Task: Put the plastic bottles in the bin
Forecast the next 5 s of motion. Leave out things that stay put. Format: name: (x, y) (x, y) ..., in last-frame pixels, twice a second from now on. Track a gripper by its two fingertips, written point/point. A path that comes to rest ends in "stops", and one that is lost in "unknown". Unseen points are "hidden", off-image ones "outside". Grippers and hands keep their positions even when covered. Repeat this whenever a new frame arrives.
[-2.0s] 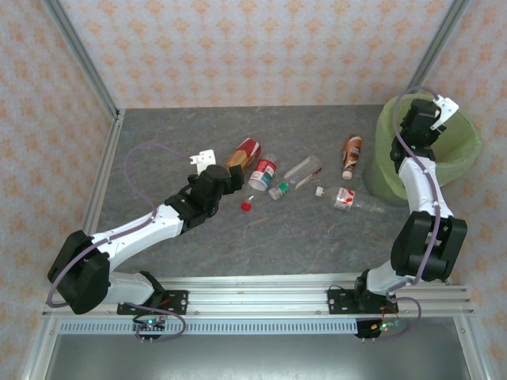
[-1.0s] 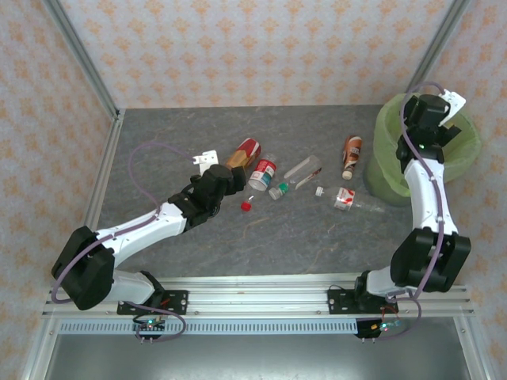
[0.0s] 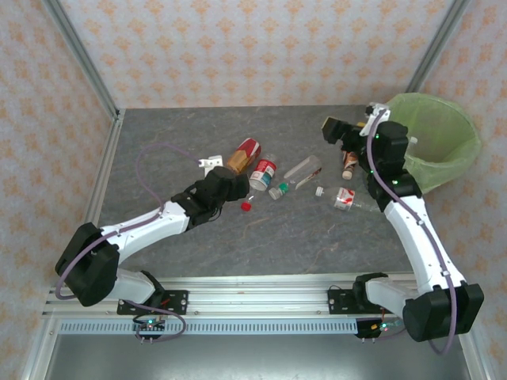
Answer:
clear bottle with red cap: (260, 179) (260, 179) (260, 179) (260, 179) (260, 179) (259, 178) (258, 173) (269, 167) (277, 163) stops
left gripper: (248, 182)/(243, 177) (257, 206)/(248, 198) (261, 213)/(242, 200) (257, 210)/(243, 200) (253, 207)/(244, 201) (253, 207)/(244, 201) (254, 204)/(245, 199) (262, 202)/(251, 196) (268, 198)/(256, 191) stops
right gripper: (326, 122)/(360, 124) (319, 135)/(352, 138) (322, 134)/(355, 138) (323, 133)/(355, 138) (313, 137)/(343, 141) (294, 146)/(321, 145) (288, 145)/(314, 145) (286, 138)/(312, 143) (279, 141)/(304, 149) (275, 146)/(301, 154) (276, 144)/(298, 154)

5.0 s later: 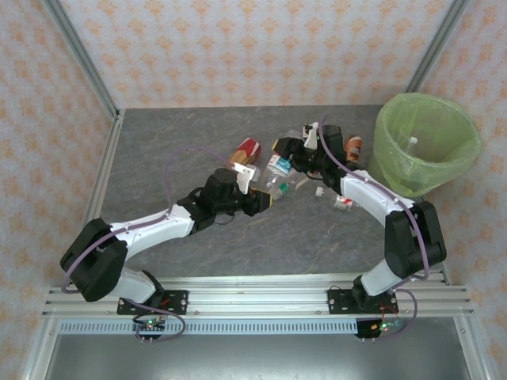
clear bottle with red cap: (280, 163) (284, 162) (288, 165) (295, 159) (302, 153) (328, 138) (366, 116) (403, 103) (430, 102) hidden hidden
left gripper: (269, 198)/(258, 190) (273, 198)/(254, 188) (276, 196)/(251, 183) (257, 191)/(240, 181) (237, 186)/(229, 180) (231, 183)/(225, 178) stops
right gripper: (276, 144)/(298, 154) (280, 144)/(299, 154) (282, 147)/(303, 156) (290, 140)/(311, 150) (297, 133)/(318, 143) (324, 118)/(344, 131) (365, 98)/(382, 115) (405, 84)/(419, 105) (436, 86)/(453, 108) (430, 108)/(470, 120) (408, 119)/(460, 132)

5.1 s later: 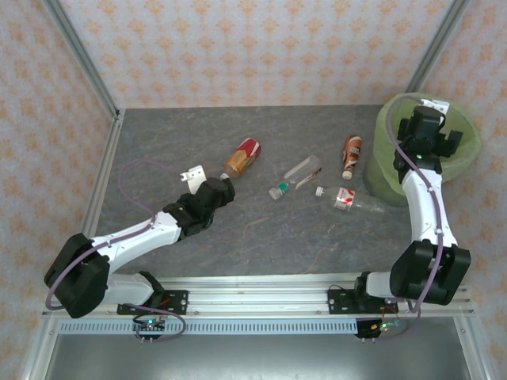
clear bottle with white cap and red-white label: (351, 200) (351, 200) (351, 200) (351, 200) (351, 200) (351, 200) (351, 202) (350, 207) (348, 210) (345, 211) (343, 206)
right gripper: (404, 121)/(458, 134) (396, 116)/(453, 129) (353, 132)/(387, 136) (321, 170)/(346, 160) (322, 196)/(343, 176) (328, 205)/(344, 182) (330, 212)/(345, 188) (332, 215)/(346, 194) (331, 216)/(346, 199) (331, 215)/(346, 200) (330, 210)/(345, 196)

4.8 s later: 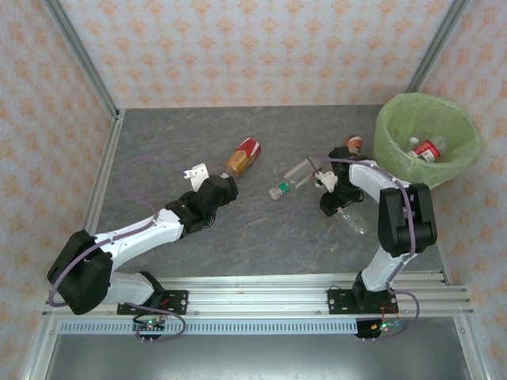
clear bottle with white cap and red-white label: (343, 208) (344, 203) (345, 192) (340, 172) (337, 144) (353, 121) (387, 96) (424, 85) (442, 89) (441, 98) (433, 110)
right gripper: (330, 212)/(345, 198) (330, 207)/(346, 192) (330, 193)/(349, 180) (324, 167)/(349, 161) (326, 140)/(349, 141) (345, 114)/(365, 125) (379, 84)/(395, 104) (421, 72)/(429, 96) (440, 75)/(446, 99) (439, 84)/(446, 108) (428, 97)/(439, 120)

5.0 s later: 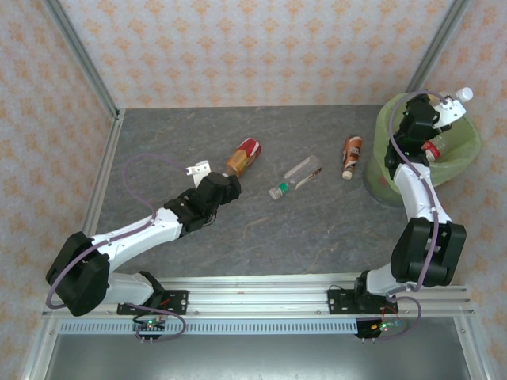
clear bottle with white cap and red-white label: (433, 110) hidden hidden (419, 138) stops
amber bottle with red-gold label: (242, 158) (242, 158) (242, 158) (242, 158) (242, 158) (242, 158) (243, 159) (242, 161) (251, 161) (264, 156) (264, 158)
left gripper: (238, 181)/(233, 177) (238, 181)/(233, 177) (239, 169)/(231, 162) (243, 173)/(229, 160) (248, 173)/(230, 157) (251, 172)/(231, 155) (250, 171)/(233, 158) (248, 172)/(232, 162) (257, 174)/(241, 165) (269, 173)/(252, 163) (269, 176)/(252, 166)
right gripper: (428, 97)/(439, 120) (422, 95)/(451, 133) (429, 93)/(462, 135) (371, 108)/(406, 123) (339, 122)/(373, 127) (330, 130)/(363, 131) (328, 132)/(360, 132) (323, 133)/(354, 134) (314, 135)/(343, 136) (297, 138)/(322, 146) (278, 140)/(300, 154)

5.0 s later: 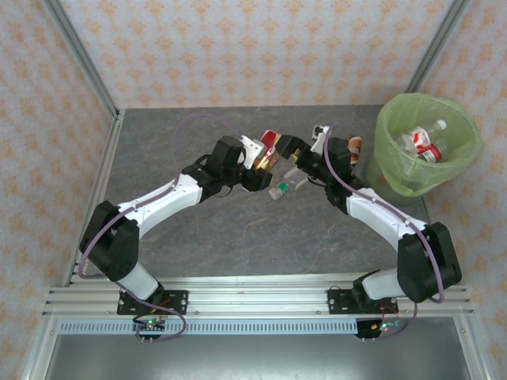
amber bottle with red-gold label: (264, 158) (271, 163) (273, 164) (273, 164) (275, 163) (289, 156) (331, 132) (375, 114) (422, 116) (437, 122) hidden
left gripper: (269, 176)/(252, 166) (273, 179)/(256, 168) (275, 180)/(258, 169) (275, 180)/(258, 168) (274, 181)/(255, 167) (267, 182)/(244, 161) (258, 176)/(234, 160) (251, 172)/(225, 159) (253, 171)/(227, 158) (252, 168)/(225, 158) (250, 164)/(222, 158)
right gripper: (278, 140)/(300, 154) (271, 140)/(293, 157) (272, 140)/(291, 157) (272, 140)/(290, 156) (274, 139)/(292, 155) (294, 132)/(311, 148) (337, 111)/(351, 130) (381, 94)/(393, 116) (429, 95)/(442, 117) (440, 104)/(465, 123) (436, 112)/(475, 127)

